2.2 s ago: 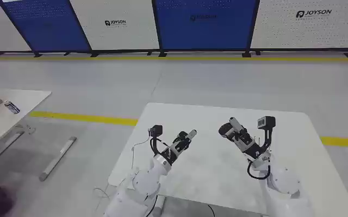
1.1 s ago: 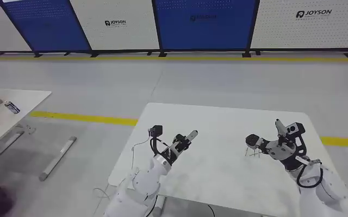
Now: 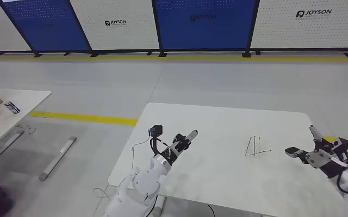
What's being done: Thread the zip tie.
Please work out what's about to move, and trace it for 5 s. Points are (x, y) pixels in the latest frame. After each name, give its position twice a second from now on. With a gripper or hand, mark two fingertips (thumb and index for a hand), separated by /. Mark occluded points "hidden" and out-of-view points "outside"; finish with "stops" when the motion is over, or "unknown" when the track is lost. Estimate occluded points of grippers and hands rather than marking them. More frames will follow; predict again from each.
robot's right gripper: (312, 126)/(286, 149) (301, 133)/(284, 158) (293, 138)/(287, 163) (289, 137)/(294, 161) (273, 148)/(283, 161) (270, 151)/(281, 162) (268, 145)/(278, 156) (263, 143)/(274, 155) (263, 144)/(270, 153) (263, 146)/(269, 153) (269, 150)/(269, 150)

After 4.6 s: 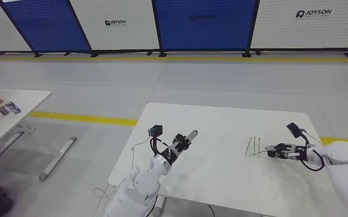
black zip tie: (260, 152) (265, 151) (263, 144) (256, 132) (249, 124) (240, 123) (229, 118) (224, 119) (220, 120) stops
robot's left gripper: (183, 137)/(197, 131) (183, 137)/(197, 131) (183, 137)/(197, 131) (183, 137)/(197, 131) (183, 137)/(197, 131) (204, 148)/(219, 141) (213, 145)/(219, 132) (217, 140)/(217, 124) (220, 136)/(217, 119) (215, 123)/(211, 108) (215, 125)/(209, 108)
robot's right gripper: (264, 147)/(268, 152) (270, 148)/(270, 148) (279, 144)/(279, 144) (265, 128)/(265, 128) (257, 122)/(257, 122) (247, 121)/(247, 121) (236, 116)/(236, 117) (231, 116)/(231, 116) (226, 118)/(226, 118) (226, 121)/(226, 121) (224, 121)/(224, 121)

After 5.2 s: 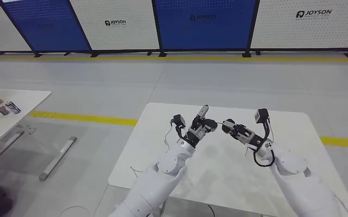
black zip tie: (216, 123) (217, 123) (218, 122) (217, 121) (217, 121) (217, 121) (218, 122) (218, 122) (216, 122) (211, 121) (208, 122)
robot's left gripper: (214, 121)/(206, 105) (214, 122)/(208, 106) (215, 119)/(213, 110) (218, 121)/(217, 114) (218, 118)/(218, 117) (219, 118)/(219, 117) (221, 122)/(220, 117) (218, 126)/(218, 115) (220, 119)/(220, 119) (216, 117)/(216, 117) (211, 119)/(211, 118)
robot's right gripper: (222, 122)/(222, 122) (223, 121)/(223, 122) (224, 121)/(224, 121) (224, 121)/(224, 121) (224, 121)/(224, 121) (224, 121)/(224, 121) (225, 121)/(225, 121) (224, 121)/(224, 121) (224, 122)/(224, 122) (228, 119)/(227, 124) (238, 118)/(239, 137)

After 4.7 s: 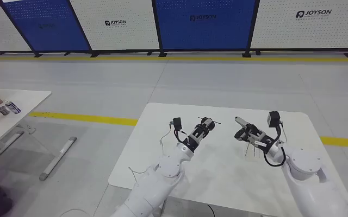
robot's left gripper: (212, 118)/(212, 118) (212, 120)/(212, 120) (207, 123)/(207, 122) stops
robot's right gripper: (236, 118)/(236, 132) (237, 118)/(240, 136) (239, 125)/(255, 137) (243, 134)/(267, 140) (242, 135)/(268, 139) (240, 139)/(269, 145) (241, 140)/(269, 147) (247, 144)/(261, 147) (249, 147)/(259, 149) stops

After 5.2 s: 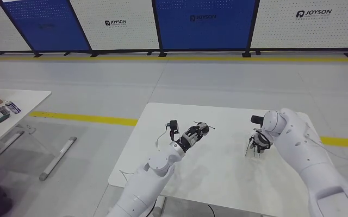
robot's right gripper: (249, 148)/(257, 150) (249, 146)/(257, 148) (251, 148)/(257, 149) (248, 147)/(257, 149) (248, 145)/(259, 147) (248, 144)/(260, 147) (249, 144)/(263, 148) (249, 141)/(268, 144) (246, 142)/(272, 144) (245, 138)/(267, 135) (243, 140)/(264, 137)

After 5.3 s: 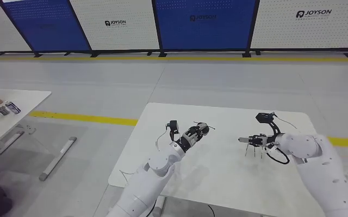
robot's right gripper: (239, 140)/(260, 140) (237, 140)/(257, 139) (242, 140)/(262, 142) (246, 140)/(259, 143) (249, 140)/(259, 143) (250, 142)/(258, 145) (250, 143)/(257, 146) (250, 144)/(256, 147) (249, 144)/(256, 147) (252, 145)/(252, 145) (252, 145)/(252, 145)

